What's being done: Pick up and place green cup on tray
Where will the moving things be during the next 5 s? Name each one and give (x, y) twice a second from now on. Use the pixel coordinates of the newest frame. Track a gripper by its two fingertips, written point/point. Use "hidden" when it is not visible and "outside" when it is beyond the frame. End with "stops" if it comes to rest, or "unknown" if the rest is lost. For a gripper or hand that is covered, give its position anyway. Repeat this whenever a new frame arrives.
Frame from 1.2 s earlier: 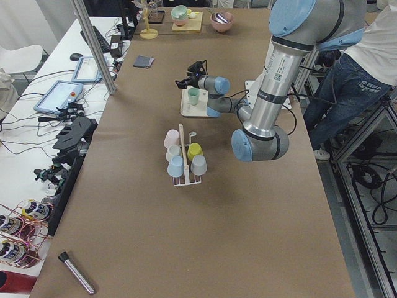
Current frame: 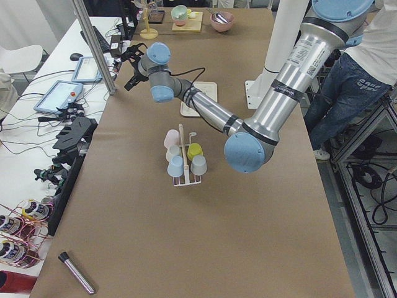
robot's left gripper: (129, 88)/(141, 77) (122, 109)/(130, 93) (113, 134)/(118, 115) (110, 173)/(117, 150) (112, 204)/(120, 179) (111, 215)/(118, 190) (115, 214)/(121, 190) (123, 206)/(130, 184) (142, 217)/(148, 194) (150, 219)/(156, 197) (152, 211)/(158, 189)

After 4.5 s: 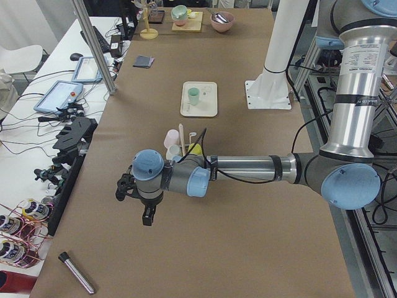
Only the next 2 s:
robot's left gripper: (150, 220)/(156, 197) (152, 212)/(158, 189) (153, 211)/(159, 189) (156, 213)/(160, 191) (160, 213)/(163, 190)

